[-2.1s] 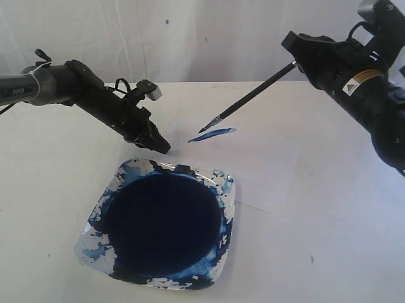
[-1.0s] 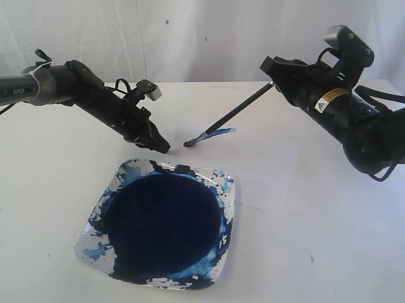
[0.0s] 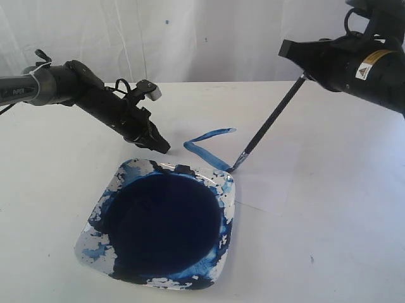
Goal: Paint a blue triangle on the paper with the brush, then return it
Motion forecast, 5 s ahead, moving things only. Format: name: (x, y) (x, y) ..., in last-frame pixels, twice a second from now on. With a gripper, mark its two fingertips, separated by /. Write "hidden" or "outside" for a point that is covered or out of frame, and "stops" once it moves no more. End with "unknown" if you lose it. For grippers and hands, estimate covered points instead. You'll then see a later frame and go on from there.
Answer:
black paintbrush: (273, 117) (273, 108) (273, 98) (272, 92) (269, 98) (267, 103) (265, 104) (267, 104) (274, 102) (277, 106) (262, 81)
robot's left gripper: (167, 149)/(168, 150) (167, 149)/(168, 150) (167, 149)/(168, 150) (167, 149)/(168, 150) (167, 149)/(168, 150) (167, 149)/(168, 150) (167, 149)/(168, 149) (167, 148)/(168, 148) (167, 147)/(168, 148) (171, 119)/(172, 120) (174, 123)/(174, 124)
robot's right gripper: (300, 54)/(304, 56) (303, 6)/(308, 7) (310, 28)/(314, 29) (307, 38)/(311, 39) (303, 49)/(307, 50) (296, 53)/(300, 54) (291, 57)/(295, 58) (290, 53)/(294, 54) (297, 38)/(301, 39) (302, 49)/(306, 50) (292, 23)/(297, 24)

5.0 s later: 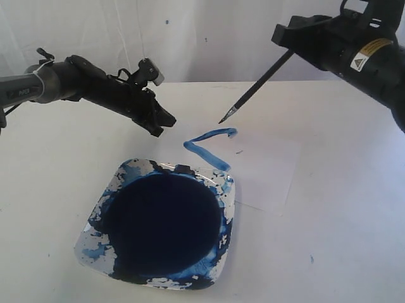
black paintbrush: (262, 81) (260, 93) (262, 101) (263, 105) (268, 109) (260, 114) (264, 118) (263, 109) (259, 98) (260, 98) (264, 104)
robot's left gripper: (174, 123)/(174, 124) (180, 127)/(181, 128) stops
robot's right gripper: (292, 23)/(297, 24) (285, 38)/(289, 38) (285, 46)/(289, 47) (285, 51)/(289, 51) (290, 54)/(294, 54) (278, 61)/(283, 61) (284, 62)/(288, 63) (280, 49)/(284, 50) (279, 32)/(284, 32) (279, 48)/(283, 48) (282, 50)/(287, 50)

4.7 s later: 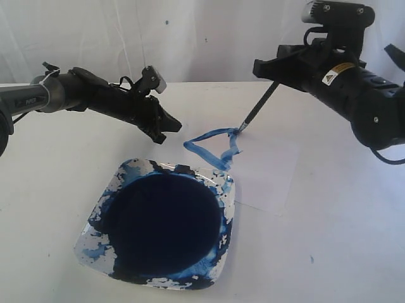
black paintbrush: (262, 102) (265, 106) (263, 109) (261, 113) (258, 116) (266, 74) (276, 71) (281, 97) (278, 148) (262, 171) (247, 180)
robot's left gripper: (180, 127)/(181, 128) (180, 127)/(180, 128) (180, 127)/(180, 128) (179, 127)/(180, 127) (179, 126)/(180, 127) (175, 122)/(176, 123) (163, 99)/(164, 100) (143, 84)/(144, 85) (119, 79)/(120, 80) (115, 98)/(117, 98) (116, 98)/(118, 98)
robot's right gripper: (280, 51)/(284, 51) (283, 54)/(288, 54) (285, 57)/(290, 58) (287, 63)/(292, 63) (274, 65)/(279, 66) (290, 7)/(295, 7) outside (320, 35)/(325, 37) (335, 93)/(339, 97) (320, 129)/(323, 133) (304, 145)/(306, 149)

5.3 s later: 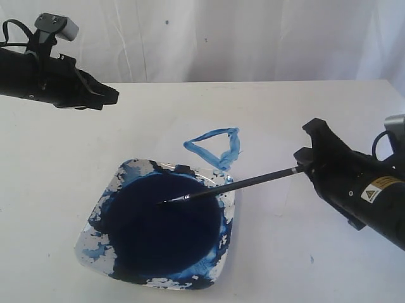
black paintbrush: (239, 184) (234, 188) (230, 192) (227, 194) (224, 197) (224, 200) stops
robot's left gripper: (116, 98)/(118, 98) (116, 98)/(117, 98) (116, 98)/(118, 99) (118, 100)/(119, 100) (118, 100)/(120, 100) (119, 100)/(121, 101) (99, 53)/(101, 54) (39, 51)/(41, 51) (40, 54)/(43, 55) (34, 49)/(36, 49) outside
robot's right gripper: (298, 154)/(300, 157) (294, 163)/(298, 170) (290, 175)/(293, 183) (287, 178)/(293, 192) (285, 168)/(294, 188) (272, 168)/(292, 192) (333, 136)/(348, 141) outside outside stops

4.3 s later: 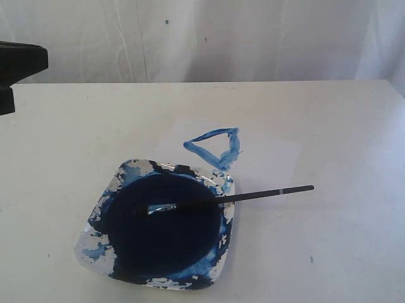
robot's left gripper: (40, 54)/(43, 55) outside outside outside outside outside outside outside stops

